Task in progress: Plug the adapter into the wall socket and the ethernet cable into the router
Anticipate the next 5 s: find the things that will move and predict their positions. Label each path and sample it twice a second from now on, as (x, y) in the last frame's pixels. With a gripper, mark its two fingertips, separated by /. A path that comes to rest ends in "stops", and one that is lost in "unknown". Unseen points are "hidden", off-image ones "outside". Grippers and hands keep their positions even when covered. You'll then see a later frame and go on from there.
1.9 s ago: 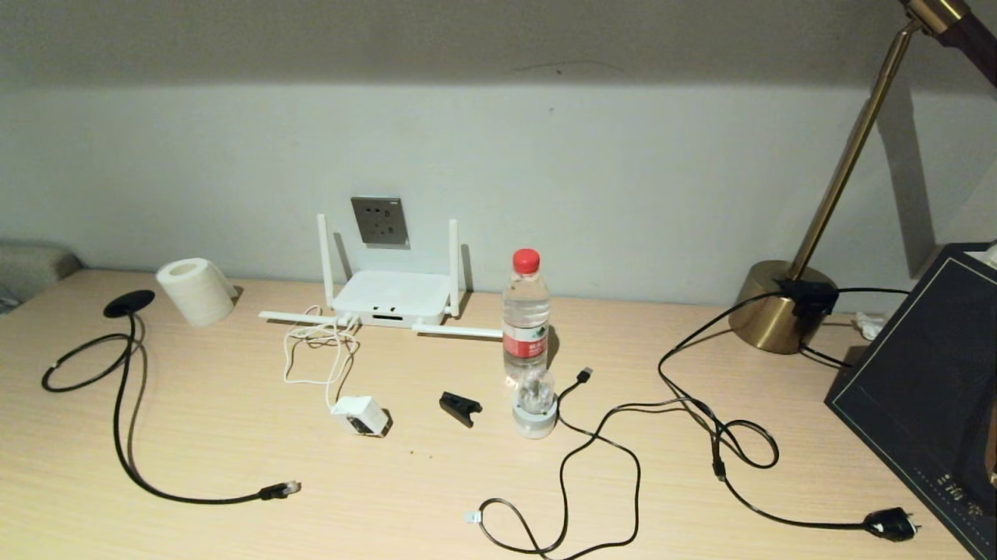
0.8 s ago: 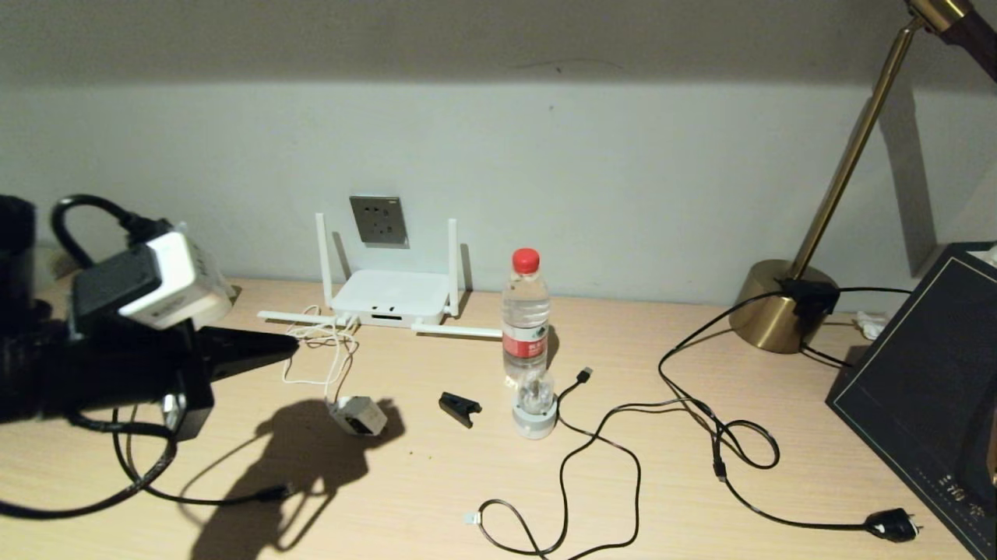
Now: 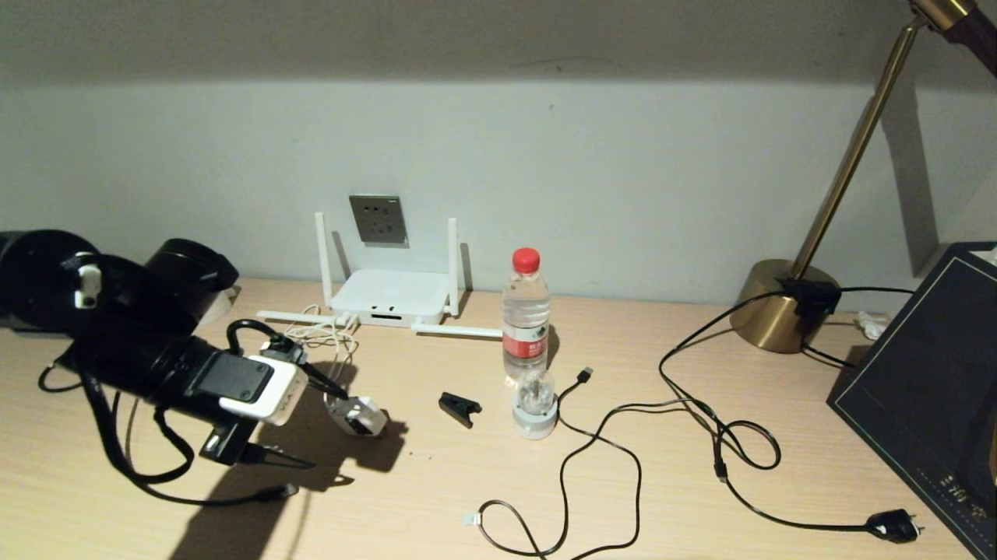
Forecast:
robot's left gripper: (346, 392)/(319, 456) (341, 381)/(300, 456) (358, 365)/(317, 439) (375, 384)/(334, 459) (379, 384)/(338, 458) (385, 381)/(348, 451) (388, 379)/(352, 448) (382, 393)/(361, 433) (379, 408)/(372, 423) (381, 407)/(368, 431) (388, 392)/(362, 444)

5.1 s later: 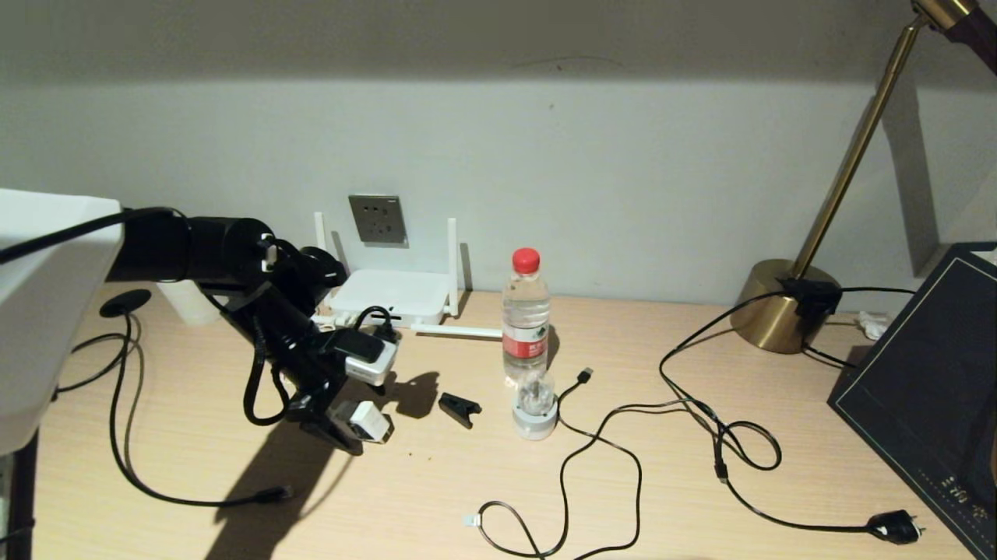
white power adapter: (365, 420) (365, 420) (365, 420) (363, 412) (362, 403) (355, 389) (268, 317) (252, 320) (301, 249) (331, 248) (339, 244)
robot's left gripper: (390, 389)/(362, 444) (396, 389)/(367, 452) (398, 390)/(367, 456) (390, 406)/(376, 437) (388, 416)/(379, 434) (376, 377)/(371, 399) (276, 301)/(285, 319) (251, 307)/(268, 316) (309, 236)/(327, 240) (338, 239)/(354, 242) (345, 230)/(361, 233)

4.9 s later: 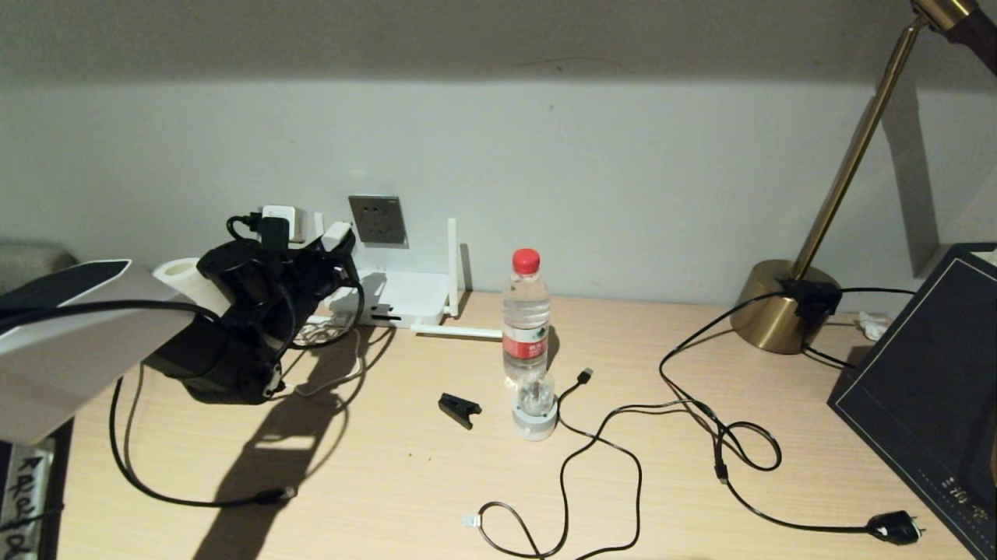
white power adapter: (336, 244) (345, 242) (352, 240) (355, 241) (357, 240) stops
robot's left gripper: (343, 233)/(359, 235) (349, 225)/(365, 227) (361, 228)/(376, 230) (367, 231)/(382, 233) (364, 230)/(379, 232) (363, 224)/(378, 226) stops

